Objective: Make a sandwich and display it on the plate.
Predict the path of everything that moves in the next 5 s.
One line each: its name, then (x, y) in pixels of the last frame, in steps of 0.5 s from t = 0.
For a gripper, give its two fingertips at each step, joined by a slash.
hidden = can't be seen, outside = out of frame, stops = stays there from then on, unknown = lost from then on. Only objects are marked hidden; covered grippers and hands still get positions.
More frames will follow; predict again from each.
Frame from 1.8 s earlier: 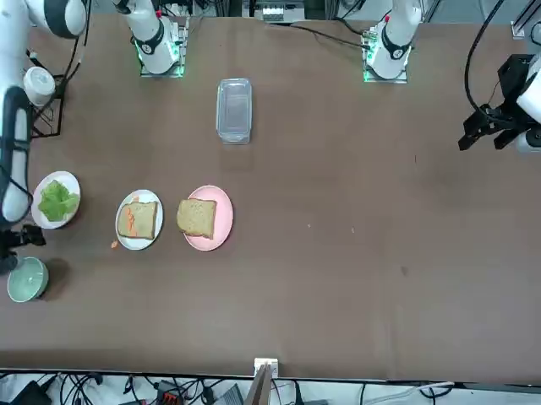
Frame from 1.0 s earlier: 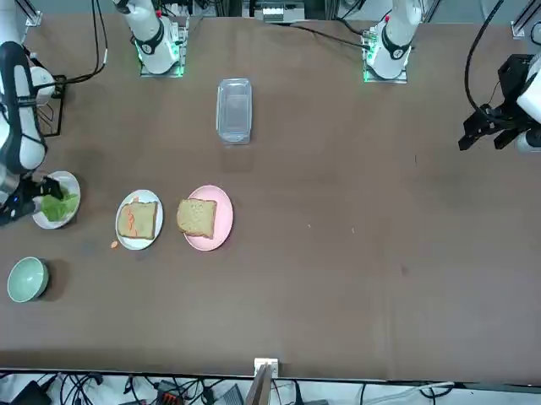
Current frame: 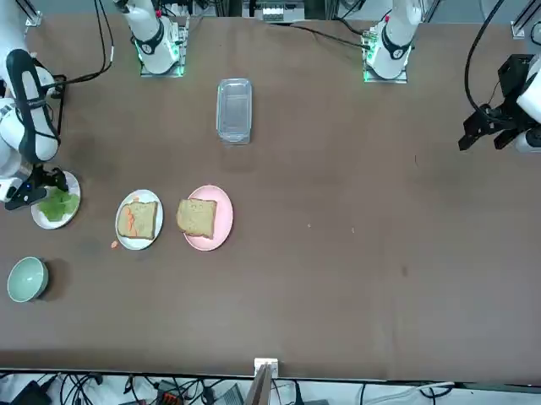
green lettuce leaf: (57, 202) (59, 202) (46, 199) (54, 201) (83, 209) (112, 218) (120, 219) (127, 220) (131, 221) stops
left gripper: (68, 190)/(47, 200) (59, 193)/(55, 196) (44, 192)/(40, 194) (51, 193)/(47, 196) (81, 199)/(78, 201) (112, 204)/(108, 207) (122, 207)/(118, 209) (133, 210)/(128, 211) (139, 211)/(134, 213) (144, 211)/(134, 213) (148, 211)/(128, 215)

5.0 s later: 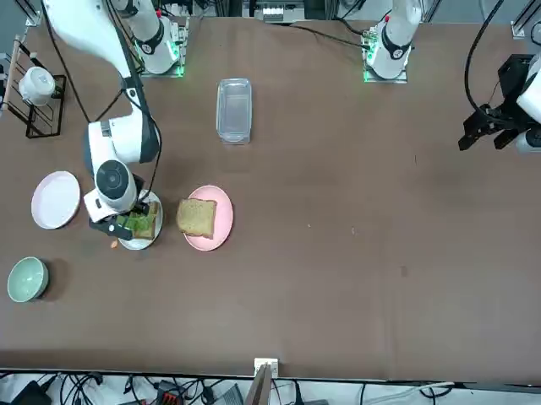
left gripper: (148, 211)/(128, 215) (139, 210)/(116, 216) (156, 213)/(145, 219) (169, 218)/(163, 223) (175, 221)/(169, 226) (179, 220)/(173, 225) (183, 219)/(178, 224) (186, 218)/(180, 222) (189, 217)/(183, 221) stops

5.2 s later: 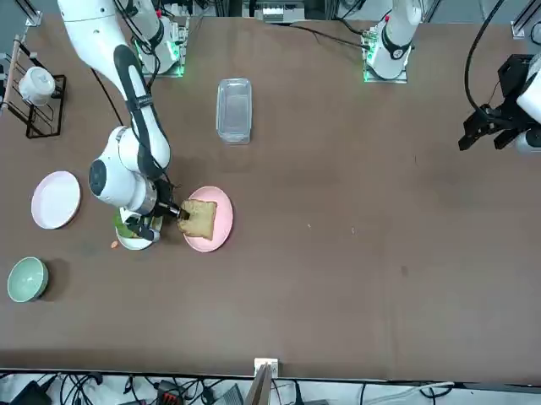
plain bread slice: (198, 219) (196, 221) (194, 224) (180, 223) (155, 219) (130, 216) stops
left gripper: (189, 215)/(187, 219) (188, 217)/(185, 220) (186, 217)/(183, 221) (171, 214)/(168, 219) (144, 211)/(142, 216) (118, 208)/(115, 213) (118, 208)/(116, 212) (119, 207)/(116, 211) (119, 206)/(117, 210) (119, 206)/(116, 211) (115, 206)/(111, 213)

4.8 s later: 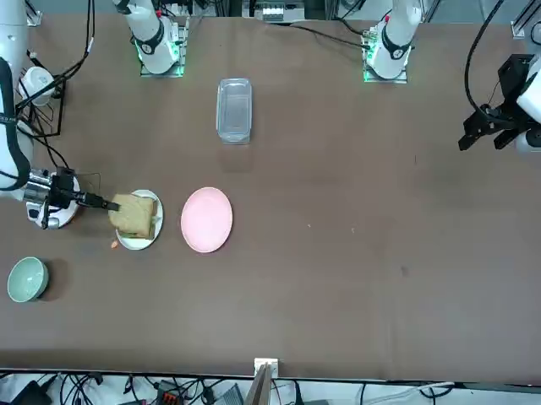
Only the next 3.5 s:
left gripper: (119, 206)/(115, 212) (111, 207)/(107, 213) (100, 209)/(95, 216) (76, 215)/(71, 220) (60, 209)/(52, 215) (63, 186)/(44, 190) (67, 163)/(35, 164) (68, 152)/(31, 152)

